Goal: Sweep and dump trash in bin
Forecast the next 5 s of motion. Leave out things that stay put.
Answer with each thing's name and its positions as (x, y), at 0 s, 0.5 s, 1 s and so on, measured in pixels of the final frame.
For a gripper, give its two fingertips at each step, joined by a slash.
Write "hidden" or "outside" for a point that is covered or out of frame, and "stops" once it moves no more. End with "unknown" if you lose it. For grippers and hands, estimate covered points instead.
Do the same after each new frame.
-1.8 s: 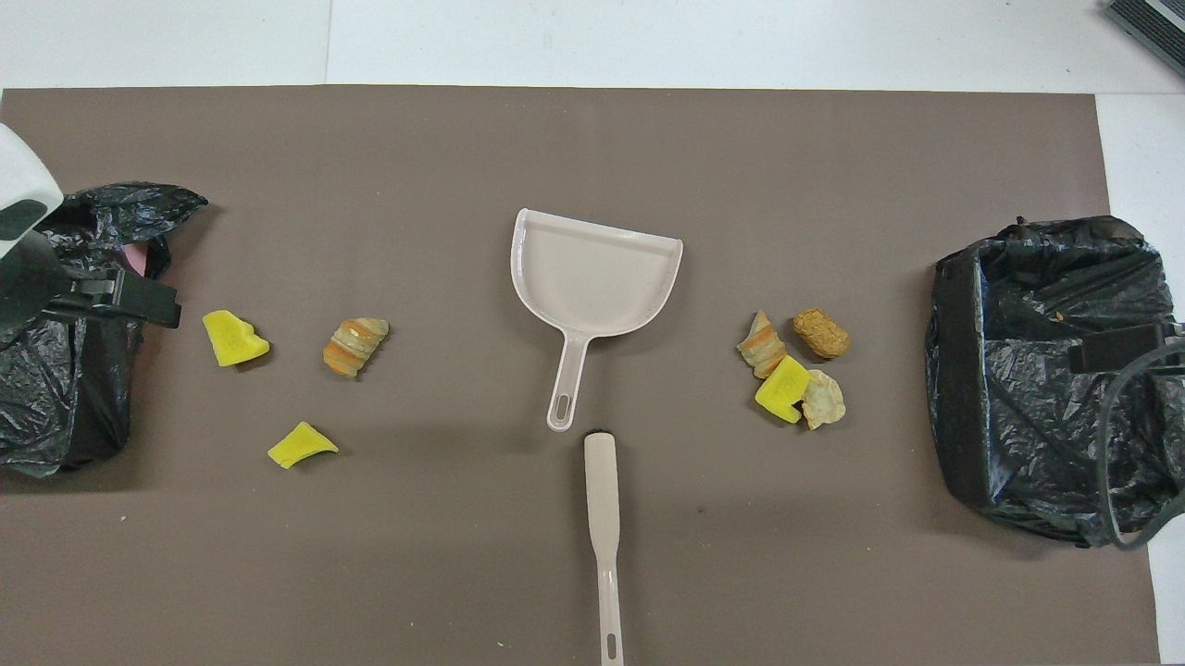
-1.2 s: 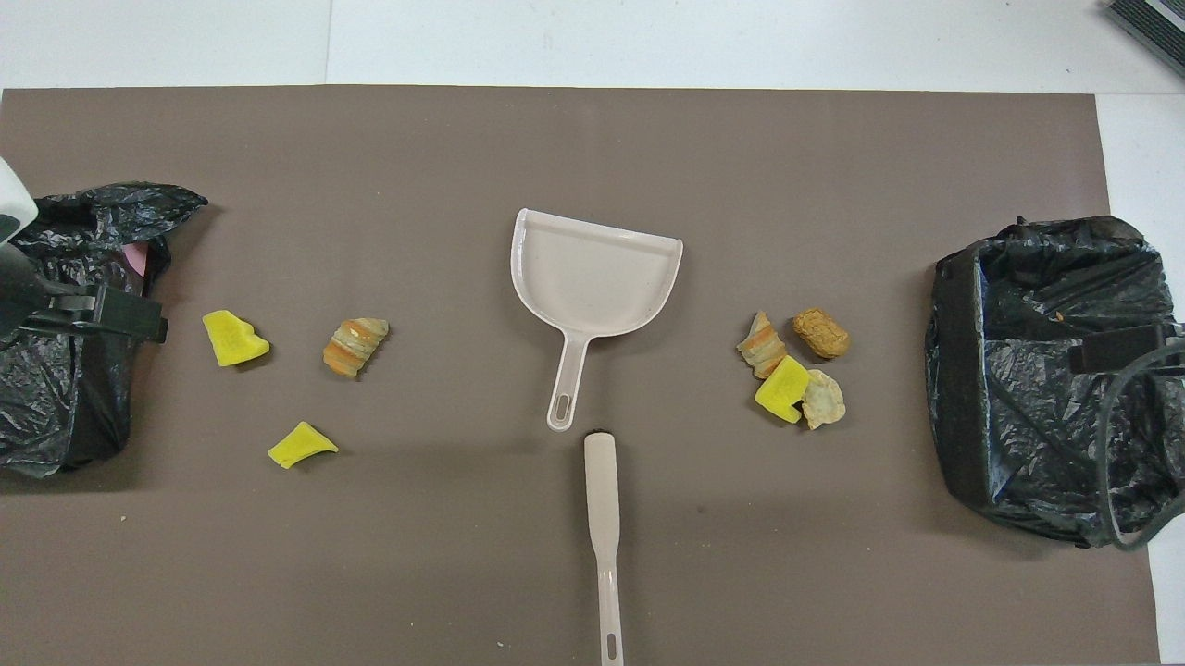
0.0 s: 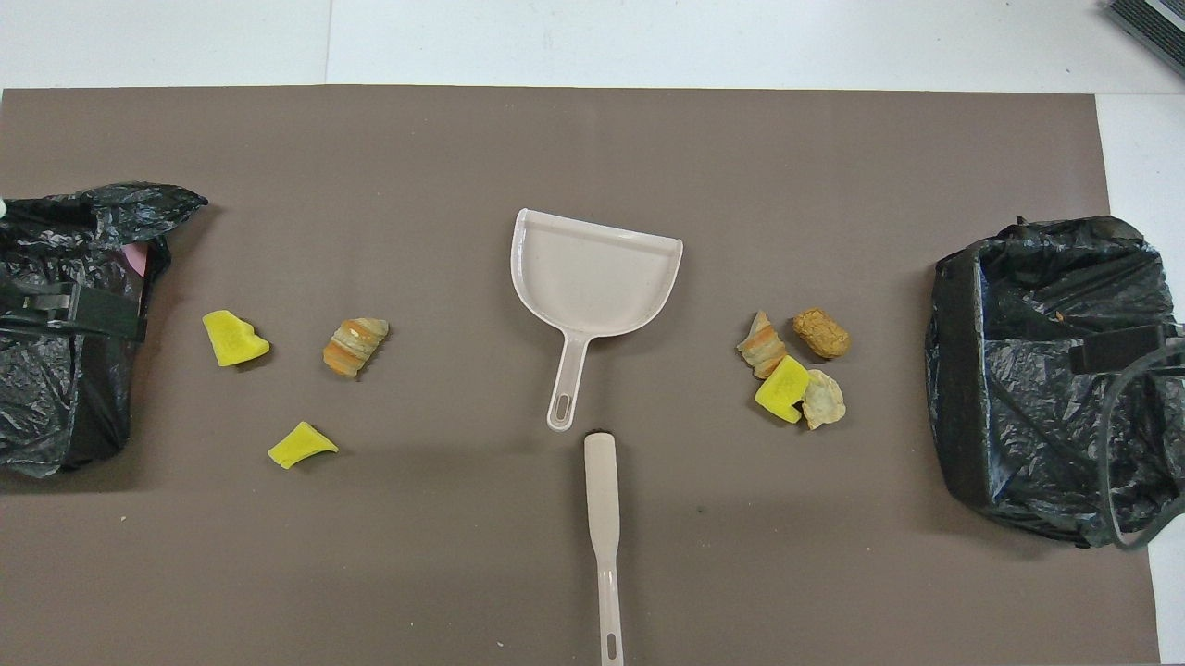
beige hand brush: (604, 544) (604, 544) (604, 544) (604, 544) (604, 544) (604, 544) (604, 544) (612, 538) (587, 538) (498, 510) (370, 474)
robot's left gripper: (133, 328)/(30, 327) (135, 329)/(32, 327) (300, 385)/(213, 365) (444, 451)/(372, 422) (598, 528)/(527, 503) (646, 590)/(576, 569) (646, 610)/(580, 593) (622, 595)/(603, 590) (600, 585)/(580, 582) (520, 580)/(498, 581) (377, 521)/(354, 525)
robot's right gripper: outside/(1080, 359) outside/(1080, 359) outside/(1078, 360) outside/(1078, 361) outside/(1079, 363) outside/(1081, 365) outside/(1082, 365) outside/(1084, 366) outside/(1085, 366) outside/(1085, 366) (1089, 355)/(984, 355)

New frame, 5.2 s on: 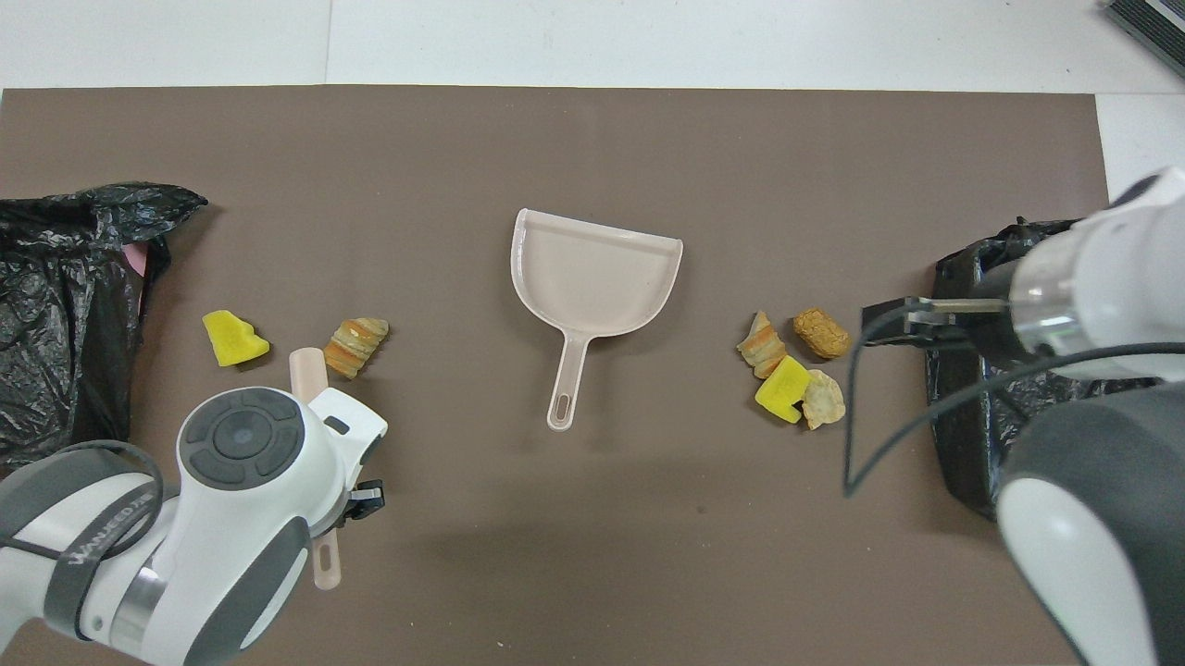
beige dustpan: (592, 292) (592, 292) (592, 292) (591, 290) (597, 279) (633, 283) (636, 371) (596, 426) (585, 431) stops
beige hand brush: (317, 462) (206, 421) (211, 397) (283, 398) (333, 432) (306, 487) (265, 519) (253, 532) (296, 484) (342, 441) (407, 450)
yellow and green sponge piece: (233, 339) (233, 339) (252, 331) (323, 337) (400, 371) (408, 403) (380, 401) (380, 401) (380, 401) (408, 397) (473, 404)
yellow sponge wedge: hidden (300, 444) (300, 444) (300, 444) hidden (300, 444) (300, 444) (306, 442) (332, 430) (373, 411) (451, 428)
striped croissant piece: (355, 346) (355, 346) (355, 346) (382, 356) (439, 378) (463, 392) (463, 392) (463, 392) (463, 392) (469, 392) (520, 394)
robot's left gripper: (333, 514)/(309, 520) (218, 474)/(194, 479) (220, 445)/(198, 448) (285, 444)/(264, 440) (341, 488)/(322, 479) (301, 544)/(278, 540) (281, 573)/(257, 579) (273, 586)/(250, 594) (311, 537)/(291, 544) (359, 487)/(339, 489) (384, 491)/(366, 485)
robot's right gripper: (951, 336)/(854, 330) (650, 326)/(578, 308) (589, 369)/(523, 355) (589, 368)/(539, 357) (584, 354)/(561, 353) (726, 352)/(705, 367) (739, 392)/(733, 416) (692, 430)/(689, 455) (678, 429)/(675, 453) (668, 437)/(664, 461) (668, 437)/(664, 461)

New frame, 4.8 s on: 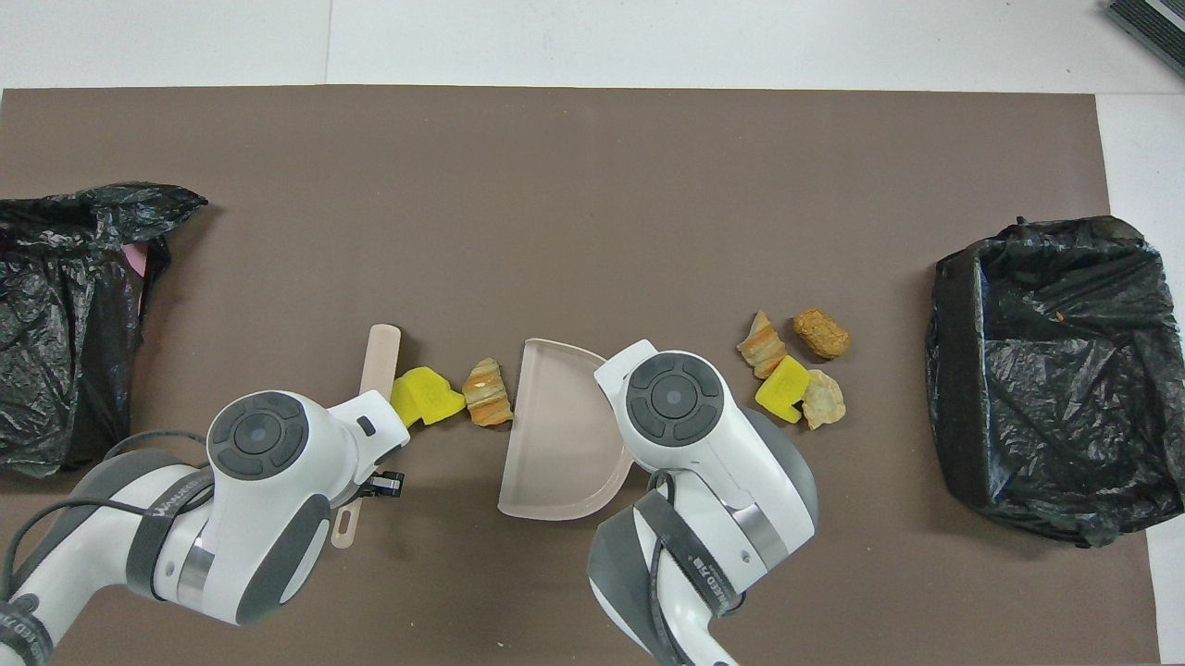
beige dustpan: (580, 433) (580, 433) (580, 433) (599, 422) (679, 389) (930, 350) (1102, 343) (1142, 363) (1133, 364) (1126, 351) (1019, 307)
beige hand brush: (365, 431) (455, 471) (489, 484) (437, 470) (408, 480) (493, 518) (555, 551) (580, 561) stops
yellow and green sponge piece: (430, 394) (522, 416) (574, 429) (589, 419) (670, 385) (910, 349) (1078, 347) (1071, 379) (1014, 398) (1008, 401) (1007, 406)
yellow sponge wedge: (400, 407) (510, 452) (574, 480) (591, 472) (670, 446) (904, 413) (1074, 411) (1087, 438) (1046, 448) (1043, 438) (1041, 433)
striped croissant piece: (487, 392) (557, 397) (597, 400) (619, 389) (712, 354) (967, 321) (1132, 317) (1097, 339) (1023, 354) stops
robot's left gripper: (369, 484)/(349, 481) (439, 519)/(421, 510) (501, 548)/(482, 542) (430, 519)/(409, 519) (424, 537)/(402, 539) (513, 578)/(491, 580) (572, 609)/(552, 611) (595, 621)/(576, 622) (614, 616)/(584, 621) (596, 541)/(528, 558) (485, 434)/(415, 442)
robot's right gripper: (668, 437)/(664, 461) (668, 437)/(664, 461) (668, 437)/(664, 461) (674, 435)/(669, 458) (791, 407)/(785, 433) (1051, 374)/(1043, 402) outside outside outside outside outside/(1164, 378)

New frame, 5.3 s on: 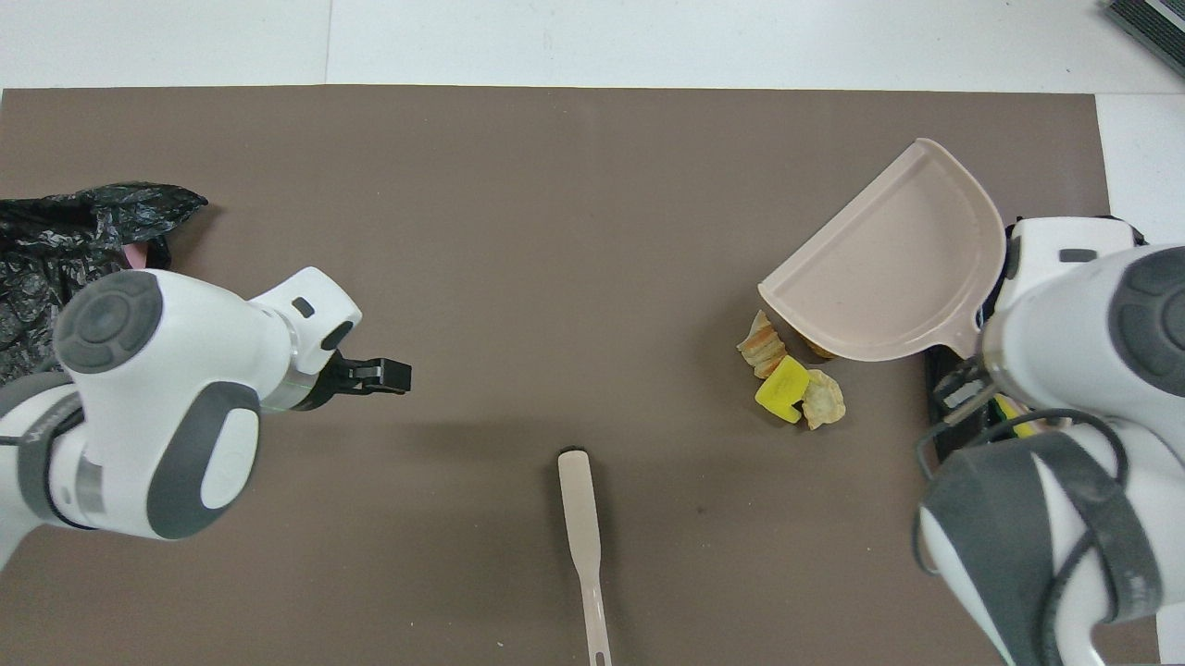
beige dustpan: (900, 265) (711, 255) (572, 237) (570, 250) (578, 260) stops
robot's left gripper: (401, 383)/(329, 387) (264, 328)/(183, 325) (153, 315)/(63, 314) (98, 340)/outside (99, 346)/outside (149, 355)/(47, 351) (297, 350)/(211, 332) (434, 339)/(360, 322) (542, 351)/(471, 344) (629, 369)/(560, 369) (615, 344)/(554, 344)
robot's right gripper: (998, 348)/(973, 367) (734, 344)/(708, 349) (576, 312)/(552, 312) (576, 326)/(553, 325) (594, 332)/(563, 332) (641, 364)/(563, 371) (662, 520)/(583, 544) (632, 603)/(561, 629) (630, 615)/(562, 639) (611, 622)/(586, 631) (611, 619)/(591, 625)

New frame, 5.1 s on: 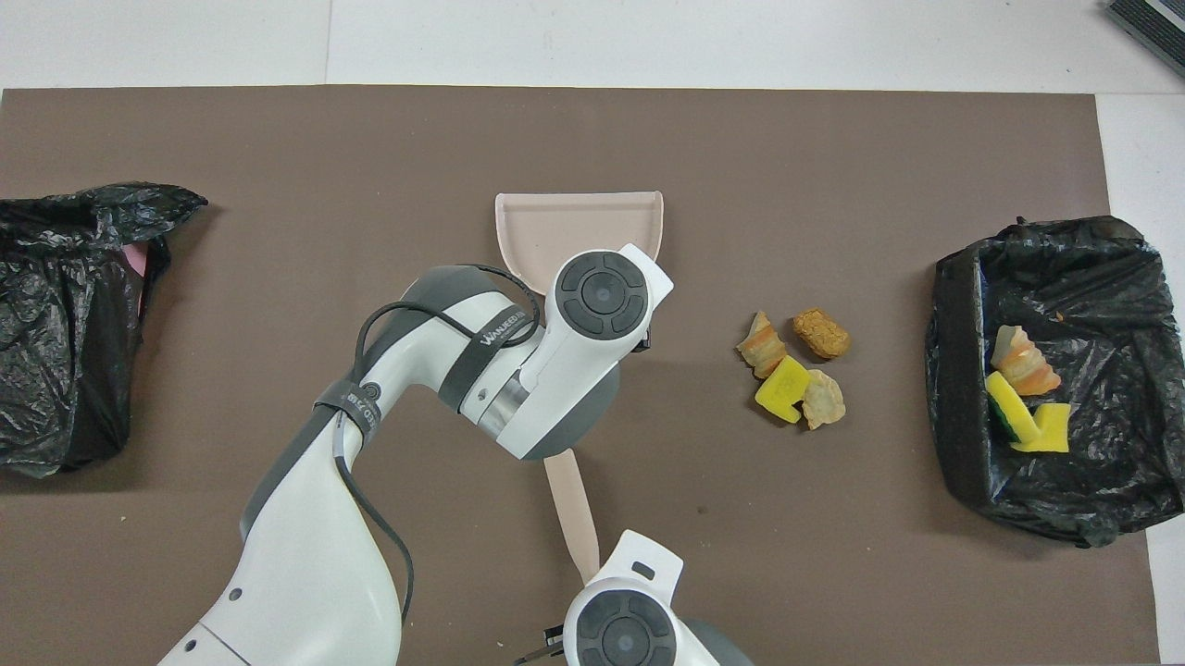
beige dustpan: (580, 261) (576, 248) (551, 227) (540, 262) (550, 329) (570, 376) (583, 387) (597, 391) (600, 392) (587, 383) (567, 368)
beige hand brush: (583, 553) (644, 536) (757, 508) (884, 450) (901, 421) (857, 434) (777, 445) (682, 456) (727, 415) (733, 387) (701, 406)
striped croissant piece: (761, 344) (761, 344) (761, 344) (761, 344) (761, 344) (747, 344) (687, 342) (628, 322) (632, 325) (619, 317) (588, 308)
brown nugget: (820, 333) (820, 333) (820, 333) (820, 333) (818, 334) (793, 340) (722, 348) (649, 347) (652, 362) (650, 359) (623, 351)
yellow sponge block: (783, 388) (783, 388) (783, 388) (783, 388) (783, 388) (767, 390) (695, 395) (594, 391) (601, 396) (586, 387) (561, 372)
pale cream food lump: (822, 398) (822, 398) (822, 398) (822, 398) (822, 398) (805, 400) (729, 410) (620, 421) (628, 429) (613, 420) (586, 407)
robot's left gripper: (613, 343)/(555, 343) (589, 335)/(567, 335) (528, 300)/(505, 294) (471, 346)/(452, 331) (456, 391)/(444, 370) (475, 422)/(469, 399) (486, 427)/(480, 405) (498, 433)/(492, 410) (501, 432)/(495, 410) (492, 425)/(487, 403) (460, 406)/(455, 384)
robot's right gripper: (613, 617)/(593, 624) (674, 609)/(652, 615) (794, 582)/(770, 586) (915, 516)/(891, 517) (942, 477)/(920, 481) (884, 491)/(865, 496) (798, 508)/(779, 512) (694, 521)/(677, 524) (778, 478)/(758, 483) (774, 425)/(756, 433) (672, 470)/(655, 476)

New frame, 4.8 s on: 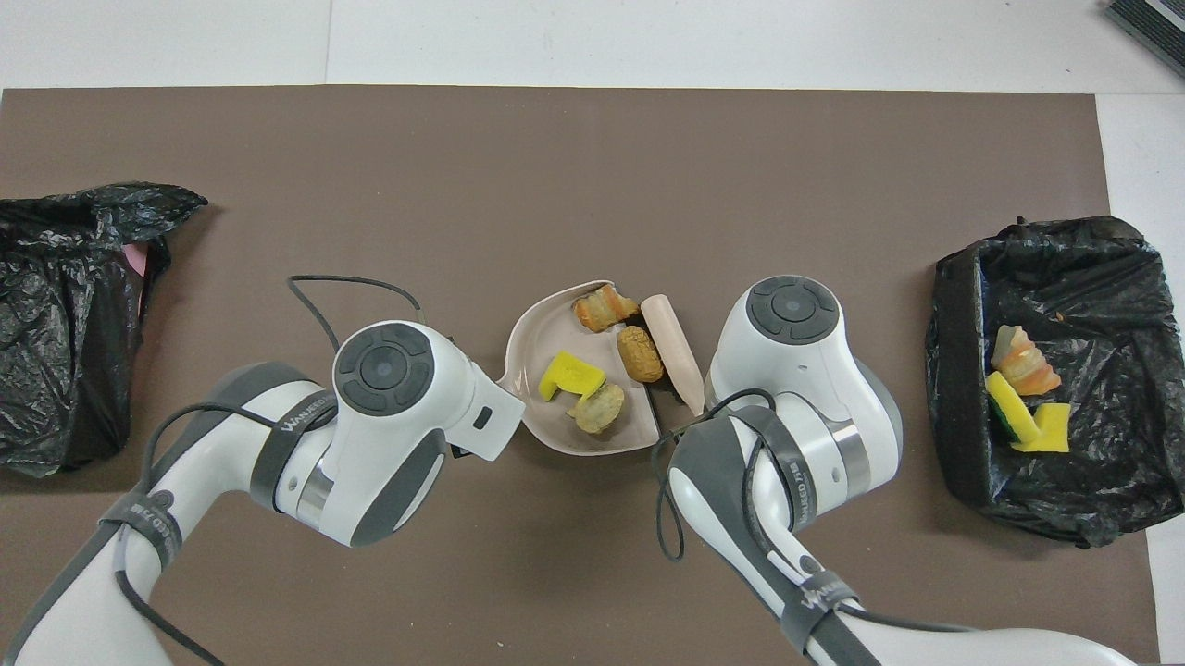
beige dustpan: (572, 374) (562, 361) (528, 336) (461, 306) (351, 298) (194, 321) (53, 352) (6, 352) hidden hidden hidden
beige hand brush: (696, 394) (706, 419) (731, 472) (721, 538) (648, 542) (627, 551) stops
striped croissant piece: (604, 307) (571, 309) (530, 292) (469, 258) (371, 248) (225, 265) (76, 293) (4, 291) (4, 271) (8, 243) (9, 237)
brown nugget: (639, 353) (605, 348) (555, 330) (482, 304) (379, 298) (223, 317) (74, 346) (11, 340) (51, 317) (68, 311) (68, 311)
yellow sponge block: (570, 377) (550, 366) (512, 342) (441, 310) (334, 302) (179, 319) (44, 348) hidden hidden hidden (22, 285)
pale cream food lump: (596, 409) (575, 405) (535, 388) (464, 361) (353, 357) (190, 378) (56, 409) hidden (11, 394) hidden hidden
robot's left gripper: (469, 410)/(463, 388) (464, 406)/(459, 384) (422, 370)/(419, 347) (341, 336)/(340, 311) (215, 323)/(216, 297) (50, 330)/(54, 303) outside outside outside outside outside
robot's right gripper: (725, 445)/(708, 453) (658, 480)/(639, 486) (774, 546)/(749, 549) (746, 617)/(722, 619) (656, 616)/(634, 615) (639, 622)/(618, 623) (651, 617)/(611, 619) (670, 582)/(596, 587) (732, 499)/(657, 495) (848, 416)/(768, 406) (1083, 350)/(986, 334)

